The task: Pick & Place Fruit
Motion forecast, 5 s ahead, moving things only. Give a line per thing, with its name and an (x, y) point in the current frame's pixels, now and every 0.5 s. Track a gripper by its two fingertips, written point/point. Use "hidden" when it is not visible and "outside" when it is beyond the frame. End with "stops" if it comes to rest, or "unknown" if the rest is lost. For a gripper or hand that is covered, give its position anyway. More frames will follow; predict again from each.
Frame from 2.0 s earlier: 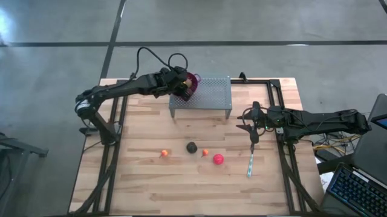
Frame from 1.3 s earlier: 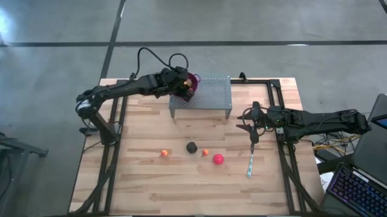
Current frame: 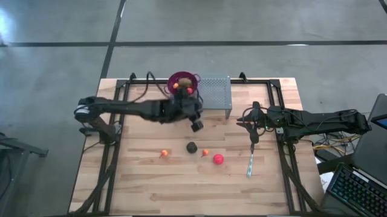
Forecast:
robot's left gripper: (201, 105)/(203, 109) (198, 128)/(200, 132) (172, 124)/(173, 128) (160, 123)/(161, 126) stops
robot's right gripper: (236, 123)/(237, 121) (236, 123)/(237, 121) (236, 123)/(237, 121) (234, 116)/(235, 112) (227, 121)/(227, 117) (223, 138)/(224, 129) (225, 159)/(226, 148) (221, 164)/(223, 151) (217, 165)/(220, 152) stops

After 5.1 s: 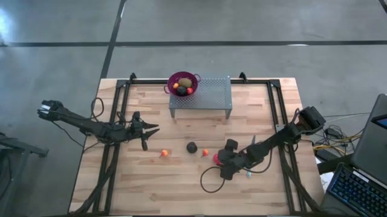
red apple: (218, 159) (218, 159) (218, 159) (211, 159) (195, 153) (183, 165) (181, 166) stops
robot's right gripper: (216, 163)/(219, 154) (216, 163)/(219, 154) (216, 163)/(219, 154) (209, 165)/(211, 154) (194, 159)/(195, 148) (182, 170)/(182, 159) (178, 173)/(178, 162) (179, 172)/(179, 162) (178, 174)/(179, 160) (184, 168)/(184, 157) (209, 151)/(209, 148)

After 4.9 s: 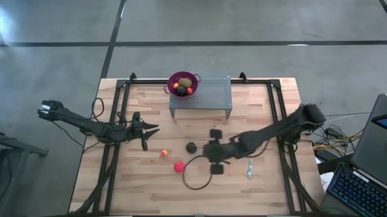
robot's left gripper: (158, 126)/(159, 129) (158, 126)/(159, 129) (158, 126)/(159, 129) (158, 126)/(159, 129) (161, 129)/(161, 138) (172, 147)/(170, 157) (177, 162)/(175, 174) (177, 165)/(177, 177) (180, 162)/(181, 174) stops
robot's right gripper: (204, 154)/(204, 150) (228, 140)/(228, 140) (240, 136)/(240, 133) stops

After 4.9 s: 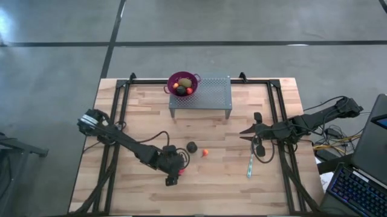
red apple: (179, 168) (179, 169) (180, 169) (180, 169) (180, 165) (183, 150) (186, 127) (186, 108) (186, 89) (186, 78) (187, 79)
robot's left gripper: (179, 162)/(180, 174) (179, 162)/(181, 173) (179, 162)/(181, 173) (179, 162)/(181, 173) (180, 162)/(181, 172) (184, 144)/(187, 155) (189, 120)/(194, 131) (192, 97)/(199, 107) (186, 76)/(193, 85) (183, 72)/(190, 80) (184, 76)/(192, 84)

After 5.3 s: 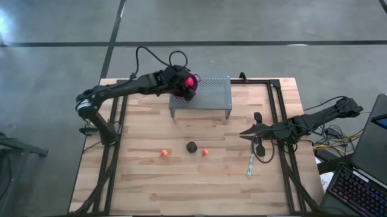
robot's left gripper: (185, 79)/(192, 86) (185, 80)/(192, 88) (185, 80)/(192, 88) (184, 80)/(192, 88) (183, 77)/(191, 86) (193, 89)/(200, 98) (201, 118)/(203, 132) (194, 136)/(195, 149) (164, 144)/(168, 156) (160, 146)/(166, 156) (162, 147)/(168, 157)

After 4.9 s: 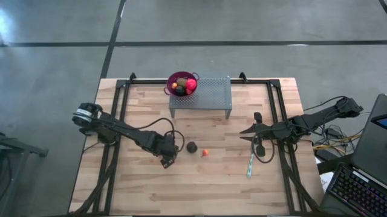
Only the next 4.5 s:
robot's left gripper: (161, 147)/(167, 157) (161, 148)/(167, 157) (161, 147)/(167, 157) (162, 148)/(167, 156) (163, 150)/(166, 155) (163, 150)/(166, 155) (163, 150)/(166, 155) (170, 151)/(172, 156) (186, 140)/(187, 145) (194, 114)/(197, 119)

